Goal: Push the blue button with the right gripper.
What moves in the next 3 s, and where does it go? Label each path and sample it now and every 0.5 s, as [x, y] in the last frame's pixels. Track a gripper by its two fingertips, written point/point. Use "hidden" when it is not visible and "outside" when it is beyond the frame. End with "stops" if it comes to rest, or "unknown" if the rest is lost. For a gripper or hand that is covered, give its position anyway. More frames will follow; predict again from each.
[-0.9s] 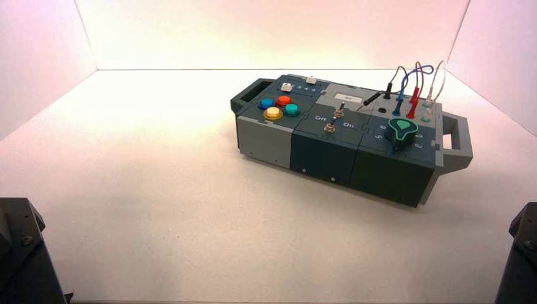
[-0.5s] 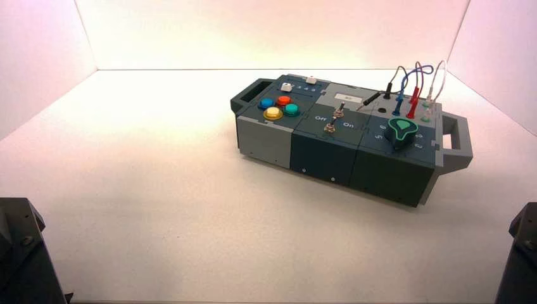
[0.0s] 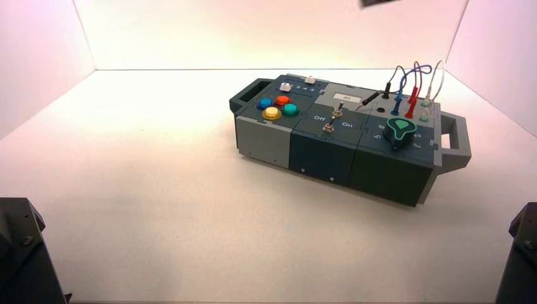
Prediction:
robot's right gripper: outside [309, 54]/[309, 54] [263, 90]/[263, 90] [268, 85]/[268, 85] [270, 92]/[270, 91] [272, 89]/[272, 89] unknown

